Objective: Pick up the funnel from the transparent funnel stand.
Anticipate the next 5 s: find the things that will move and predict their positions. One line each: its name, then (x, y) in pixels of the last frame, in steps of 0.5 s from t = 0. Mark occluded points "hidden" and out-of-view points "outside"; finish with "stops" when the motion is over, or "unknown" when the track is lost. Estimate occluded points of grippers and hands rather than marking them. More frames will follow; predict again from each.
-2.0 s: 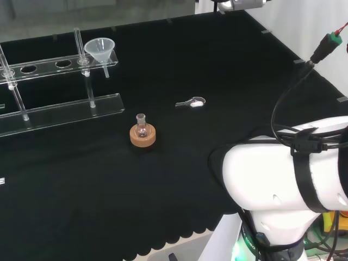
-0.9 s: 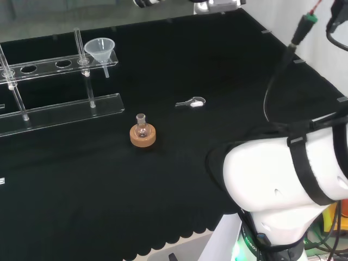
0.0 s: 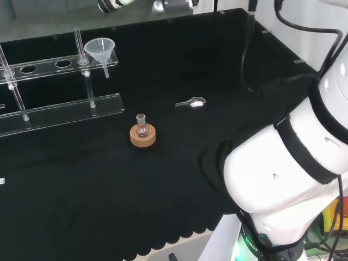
robot's hand: outside outside outside outside outside (88, 4) (87, 8) (86, 20) (81, 30) (78, 38) (79, 44)

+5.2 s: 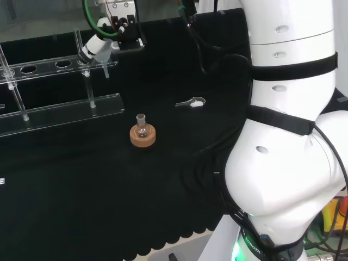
translucent plastic funnel: (101, 52) (101, 52) (101, 52) (101, 52) (100, 54) (99, 56) (99, 57) (100, 51) (100, 41) (100, 30) (99, 21)
robot's hand: (80, 44) (83, 42) (89, 50) (92, 52) (92, 55) (91, 58) (92, 59) (97, 53) (98, 45) (99, 35) (100, 25)

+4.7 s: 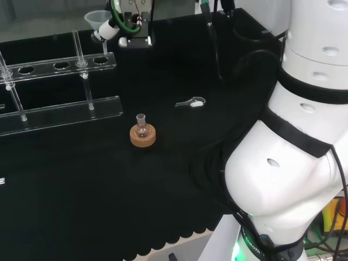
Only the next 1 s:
translucent plastic funnel: (100, 24) (99, 18) (102, 16)
robot's hand: (99, 30) (99, 24) (102, 19)

